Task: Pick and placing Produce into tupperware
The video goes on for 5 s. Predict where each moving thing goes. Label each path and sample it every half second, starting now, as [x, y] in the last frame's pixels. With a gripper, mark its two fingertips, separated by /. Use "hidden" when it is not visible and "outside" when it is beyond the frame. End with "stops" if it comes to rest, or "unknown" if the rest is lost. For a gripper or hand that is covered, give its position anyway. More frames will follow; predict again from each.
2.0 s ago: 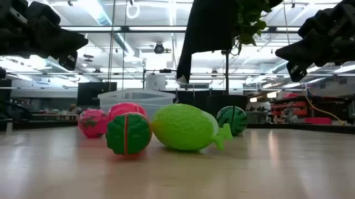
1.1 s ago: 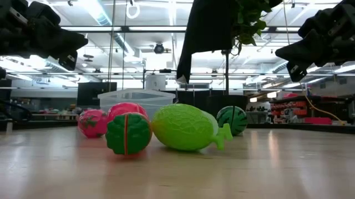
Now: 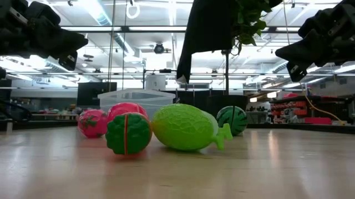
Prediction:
robot's left gripper: [86, 40]/[83, 37] [87, 41]/[83, 37] [86, 40]/[83, 37] [86, 40]/[83, 37] [89, 13]/[87, 9] outside outside outside outside outside outside
robot's right gripper: [275, 55]/[274, 56] [275, 55]/[274, 56] [275, 55]/[274, 56] [275, 55]/[274, 56] [275, 55]/[274, 56] [275, 55]/[274, 56] [275, 55]/[274, 56] [273, 55]/[273, 55] outside outside outside

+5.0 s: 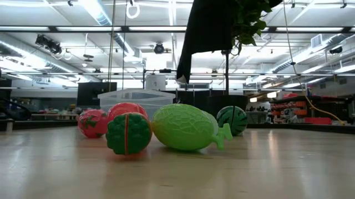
red toy apple: [127, 122] [127, 122] [127, 122] [127, 122] [127, 122] [127, 122] [127, 122] [128, 122] [130, 122] [131, 122] [134, 122]
robot's left gripper: outside outside [76, 39]/[79, 29] [106, 56]/[114, 47] [72, 75]/[76, 73] [68, 81]/[92, 74] [75, 97]/[114, 90] [67, 118]/[109, 115] [70, 130]/[112, 130] [73, 134]/[116, 133] [79, 131]/[121, 129]

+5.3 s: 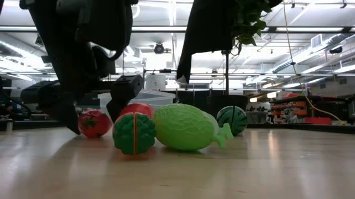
red toy tomato: [94, 123] [94, 123] [93, 123] [91, 122] [86, 114] [84, 85] [113, 40] [129, 58] [123, 75] [112, 92] [117, 98]
robot's left gripper: [80, 135]/[121, 134] [79, 137]/[119, 136] [83, 138]/[112, 137] [86, 138]/[110, 137] [77, 134]/[103, 131] [89, 99]/[114, 87] [121, 50]/[139, 35] [133, 69]/[148, 64] [129, 85]/[141, 84] [117, 99]/[128, 100] [121, 99]/[131, 100]

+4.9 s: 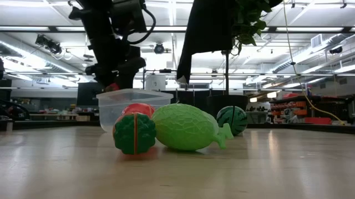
red toy tomato: [115, 92] [124, 119] stops
robot's left gripper: [120, 99]/[132, 100] [120, 100]/[132, 100] [131, 92]/[144, 90] [143, 59]/[157, 46] [107, 44]/[128, 15] [101, 59]/[140, 19] [138, 9]/outside [120, 53]/[153, 43] [115, 86]/[155, 79] [118, 92]/[152, 87] [114, 99]/[157, 94]

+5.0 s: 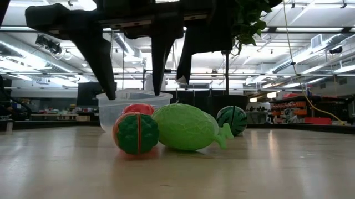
orange toy carrot with green top: [135, 133] [135, 133] [134, 133] [135, 134] [136, 133] [170, 96] [174, 55] [169, 23] [171, 32] [170, 24] [156, 33]
light green toy melon: [187, 127] [191, 127] [200, 127] [211, 128] [217, 128] [225, 128] [228, 128] stops
robot's left gripper: [114, 99]/[157, 94] [107, 115]/[153, 111] [110, 125]/[155, 121] [119, 148]/[165, 143] [122, 149]/[162, 145] [155, 121]/[194, 113] [162, 61]/[194, 54] [160, 38]/[183, 34] [165, 45]/[184, 42] [164, 38]/[184, 34] [160, 15]/[177, 8]

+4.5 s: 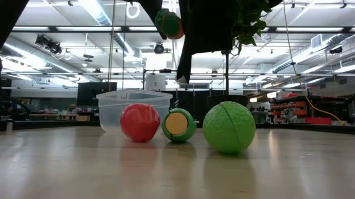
orange toy carrot with green top: [170, 24] [156, 33] [142, 42] [132, 51] [137, 62] [142, 73] [137, 86] [133, 92] [135, 109] [135, 120] [135, 120]
robot's left gripper: [164, 38]/[184, 34] [160, 15]/[177, 8] [126, 31]/[143, 25] [134, 62]/[148, 57] [143, 69]/[155, 65] [144, 86]/[156, 83] [140, 92]/[150, 90] [138, 101]/[150, 99] [139, 101]/[154, 97] [154, 70]/[167, 63] [147, 35]/[163, 16]

